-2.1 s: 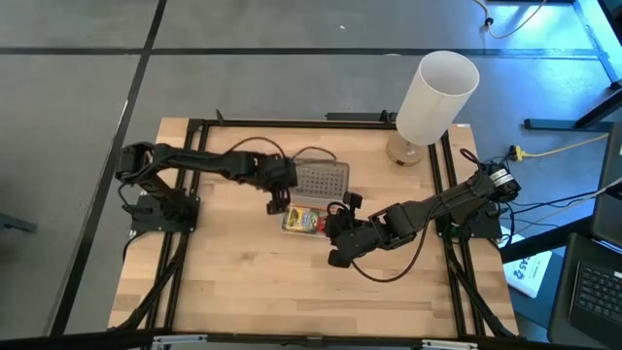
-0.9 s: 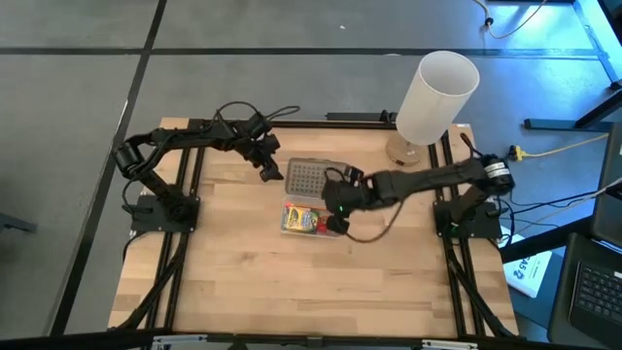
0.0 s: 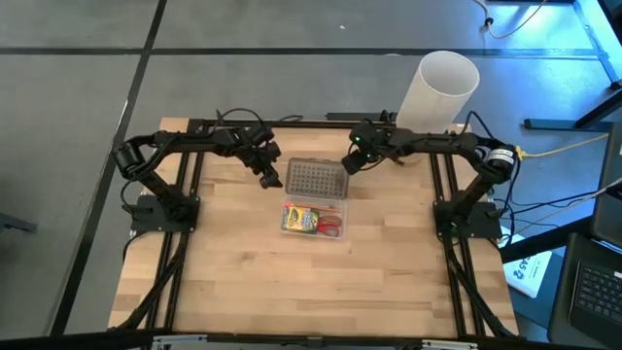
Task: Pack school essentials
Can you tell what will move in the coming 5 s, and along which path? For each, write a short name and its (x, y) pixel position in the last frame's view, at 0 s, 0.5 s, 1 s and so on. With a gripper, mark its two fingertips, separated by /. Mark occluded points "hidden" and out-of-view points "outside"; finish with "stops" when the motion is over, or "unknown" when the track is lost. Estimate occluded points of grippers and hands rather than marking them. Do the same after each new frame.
plastic pencil case with gray lid: (315, 198) (315, 198) (315, 199) (311, 202) (311, 204) (310, 205) (307, 210) (306, 215) (305, 219) (303, 222) (301, 225)
yellow crayon box: (301, 220) (301, 220) (300, 220) (296, 226) (295, 226) (295, 227) (288, 231) (284, 233) (281, 235) (278, 238) (276, 241)
red-handled scissors: (323, 225) (323, 225) (322, 225) (319, 230) (318, 230) (317, 231) (310, 239) (306, 243) (302, 247) (299, 250) (296, 254)
robot's right gripper: (355, 158)/(360, 154) (356, 162)/(361, 159) (347, 167)/(351, 163) (342, 171)/(346, 167) (343, 171)/(347, 168) (341, 174)/(345, 171) (338, 181)/(341, 177) (342, 187)/(345, 183) (340, 196)/(342, 192) (339, 197)/(341, 194) (335, 202)/(337, 199)

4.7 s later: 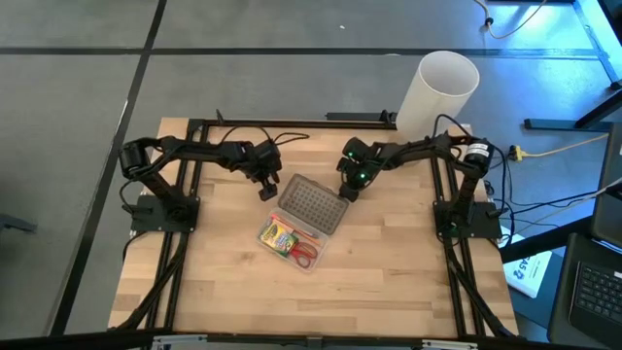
plastic pencil case with gray lid: (303, 223) (300, 227) (299, 229) (298, 229) (298, 229) (300, 229) (300, 229) (297, 231) (293, 234) stops
robot's left gripper: (269, 174)/(276, 191) (275, 179)/(280, 197) (271, 174)/(277, 193) (268, 206)/(271, 226) (268, 221)/(269, 244) (269, 221)/(270, 243) (270, 220)/(271, 242) (270, 217)/(273, 239) (270, 216)/(273, 238) (266, 213)/(270, 235) (260, 209)/(264, 231)
robot's right gripper: (339, 200)/(341, 196) (334, 205)/(336, 202) (334, 207)/(336, 203) (334, 206)/(335, 202) (334, 205)/(336, 201) (334, 210)/(335, 207) (333, 214)/(333, 210) (327, 216)/(326, 213) (317, 226)/(315, 221) stops

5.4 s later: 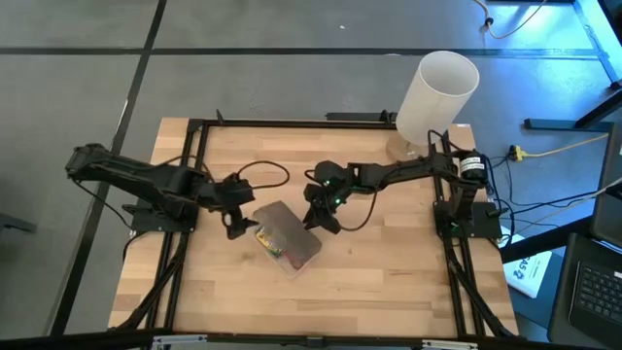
plastic pencil case with gray lid: (286, 238) (284, 240) (291, 236) (297, 228) (298, 220) stops
yellow crayon box: (271, 240) (271, 240) (278, 236) (285, 226) (285, 218) stops
robot's left gripper: (255, 200)/(258, 223) (261, 209)/(263, 233) (270, 221)/(273, 244) (280, 204)/(286, 226) (281, 189)/(285, 212) (255, 173)/(260, 184) (223, 165)/(223, 165) (207, 163)/(207, 163) (218, 168)/(218, 168) (235, 180)/(235, 180) (243, 188)/(243, 188)
robot's right gripper: (305, 230)/(304, 224) (305, 244)/(303, 238) (314, 253)/(312, 247) (325, 243)/(324, 236) (335, 232)/(334, 225) (352, 208)/(352, 208) (372, 207)/(372, 207) (395, 203)/(395, 202) (404, 203)/(404, 203) (395, 208)/(395, 208) (393, 212)/(393, 212)

